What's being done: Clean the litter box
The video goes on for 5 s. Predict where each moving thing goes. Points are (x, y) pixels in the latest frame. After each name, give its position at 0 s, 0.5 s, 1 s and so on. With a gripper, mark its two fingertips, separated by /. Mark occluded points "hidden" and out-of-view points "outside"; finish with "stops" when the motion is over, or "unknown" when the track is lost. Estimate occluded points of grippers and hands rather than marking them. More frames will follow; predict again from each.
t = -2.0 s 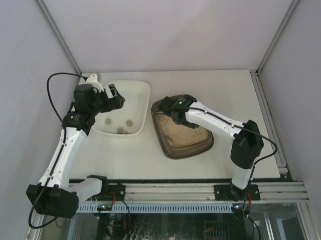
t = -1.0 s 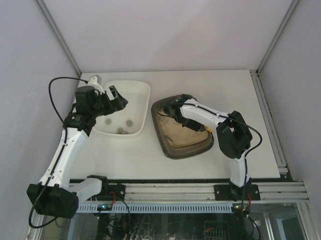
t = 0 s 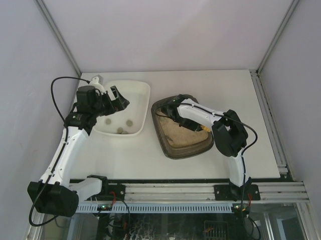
orange slotted scoop: (187, 119) (187, 119) (186, 121) (184, 123) (186, 120) (181, 123) (177, 125) (178, 125) (182, 123) (185, 118) (191, 115)
grey-green litter clump: hidden hidden hidden hidden hidden hidden (166, 124) (168, 124) (173, 121) (177, 113) (184, 108)
robot's left gripper: (113, 107)/(128, 102) (114, 107)/(129, 103) (117, 110)/(131, 106) (115, 111)/(130, 106) (115, 112)/(129, 107) (114, 115)/(129, 111) (113, 120)/(128, 116) (112, 121)/(127, 118) (112, 123)/(127, 120) (111, 126)/(126, 123) (111, 129)/(126, 125)
robot's right gripper: (207, 128)/(207, 127) (207, 127)/(208, 126) (209, 130)/(209, 129) (199, 137)/(200, 136) (194, 138)/(195, 137) (190, 140)/(191, 140) (181, 143)/(182, 142) (181, 145)/(182, 145) (183, 142)/(183, 142) (183, 137)/(184, 137) (186, 134)/(187, 134)

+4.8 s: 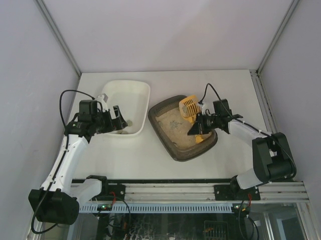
orange slotted scoop: (192, 116) (190, 114) (186, 114) (189, 130) (191, 129) (190, 127) (190, 129) (192, 125) (182, 104) (141, 104) (130, 111)
grey-green litter clump: (185, 109) (183, 106) (177, 107) (181, 123) (185, 120) (184, 119) (185, 121) (191, 116) (179, 100) hidden hidden
robot's left gripper: (111, 128)/(127, 124) (110, 129)/(126, 126) (110, 129)/(126, 126) (108, 129)/(124, 126) (106, 135)/(123, 132) (109, 134)/(124, 135) (108, 134)/(124, 135) (107, 134)/(123, 135) (103, 129)/(119, 129) (88, 125)/(103, 120) (81, 128)/(97, 122)
robot's right gripper: (187, 134)/(188, 134) (183, 131)/(183, 131) (180, 131)/(180, 131) (181, 145)/(181, 145) (182, 142)/(182, 142) (180, 139)/(180, 140) (179, 142)/(179, 142) (180, 140)/(181, 141) (172, 121)/(173, 121) (134, 114)/(135, 114) (141, 125)/(142, 124)

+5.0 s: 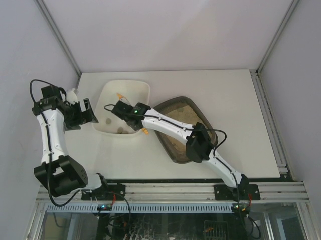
brown litter box with sand: (183, 130) (183, 130) (183, 130) (183, 130) (183, 130) (184, 131) (186, 140) (188, 144) (189, 147) stops
orange slotted scoop: (130, 112) (119, 111) (160, 92) (184, 110) (189, 120) (186, 124) (188, 133) (186, 133) (184, 139) stops
robot's left gripper: (81, 128)/(97, 122) (80, 128)/(97, 122) (93, 117)/(109, 116) (136, 86)/(149, 91) (167, 89)/(178, 94) (175, 101)/(184, 106) (168, 120)/(177, 123) (166, 126)/(175, 127) (167, 123)/(177, 123) (168, 123)/(178, 122) (169, 122)/(178, 120)
robot's right gripper: (141, 125)/(142, 124) (136, 117)/(136, 116) (160, 111)/(161, 111) (176, 127)/(177, 127) (182, 133)/(183, 134) (178, 132)/(179, 133) (182, 141)/(183, 142) (181, 144)/(182, 145) (180, 152)/(181, 153) (181, 150)/(182, 151) (177, 152)/(178, 153)

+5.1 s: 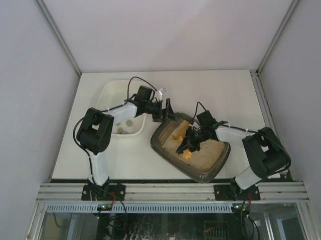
orange slotted scoop: (183, 139) (181, 139) (185, 138) (190, 143) (192, 144) (193, 143) (194, 143) (195, 142) (195, 138) (195, 139) (196, 145)
grey-green litter clump: hidden (176, 131) (180, 133) (185, 136) (186, 137) (186, 135) (187, 134) (188, 135) (189, 134) (188, 134) (189, 140)
robot's left gripper: (169, 122)/(178, 120) (169, 122)/(178, 121) (169, 123)/(178, 121) (166, 126)/(176, 124) (163, 121)/(172, 122) (153, 125)/(163, 130) (142, 132)/(151, 138) (139, 135)/(149, 141) (139, 136)/(149, 141) (140, 136)/(149, 141) (138, 138)/(148, 144)
robot's right gripper: (176, 152)/(177, 153) (171, 150)/(172, 150) (177, 151)/(178, 152) (184, 157)/(184, 158) (185, 158)/(186, 158) (186, 160)/(186, 160) (186, 163)/(187, 163) (189, 161)/(190, 160) (188, 157)/(189, 157) (184, 153)/(185, 153) (186, 161)/(187, 161)

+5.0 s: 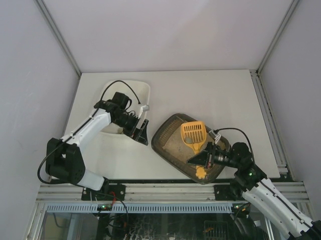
orange slotted scoop: (196, 145) (198, 148) (198, 148) (197, 147) (198, 142) (197, 143) (182, 130) (147, 106) (131, 98) (136, 103) (169, 108)
grey-green litter clump: (189, 140) (192, 143) (191, 142) (189, 141) (190, 134) (191, 134) (176, 125) (141, 102) (124, 103) (129, 127) (130, 131)
robot's left gripper: (138, 138)/(148, 144) (134, 139)/(144, 145) (132, 141)/(142, 148) (132, 140)/(141, 149) (132, 140)/(141, 149) (128, 138)/(138, 146) (97, 111)/(113, 113) (72, 115)/(88, 108) (69, 123)/(85, 115) (70, 124)/(86, 116) (77, 114)/(95, 108)
robot's right gripper: (186, 161)/(186, 161) (188, 164)/(188, 164) (188, 160)/(188, 161) (187, 161)/(188, 161) (188, 158)/(189, 158) (187, 155)/(188, 155) (180, 154)/(180, 154) (138, 123)/(139, 123) (140, 124)/(141, 123) (147, 118)/(148, 117) (171, 122)/(172, 121)

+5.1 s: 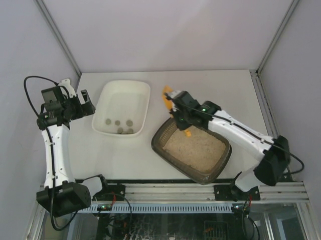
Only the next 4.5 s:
brown litter box with sand: (192, 148) (192, 148) (192, 148) (192, 148) (192, 148) (192, 149) (193, 149) (192, 147) (193, 139) (195, 132)
orange slotted scoop: (175, 109) (195, 123) (203, 120) (216, 105) (220, 104) (223, 106) (225, 108) (223, 109) (214, 118) (205, 129)
robot's left gripper: (76, 113)/(94, 108) (79, 109)/(97, 104) (117, 102)/(135, 101) (147, 123)/(165, 120) (154, 143)/(169, 137) (156, 149)/(169, 145) (158, 155)/(166, 152) (161, 138)/(163, 137) (166, 119)/(168, 118) (171, 113)/(174, 112)
robot's right gripper: (178, 125)/(179, 125) (195, 140)/(197, 139) (205, 139)/(206, 138) (213, 121)/(215, 120) (215, 120)/(216, 119) (216, 124)/(218, 124) (219, 124)/(220, 124) (216, 126)/(217, 125) (204, 136)/(205, 135) (197, 148)/(198, 149)

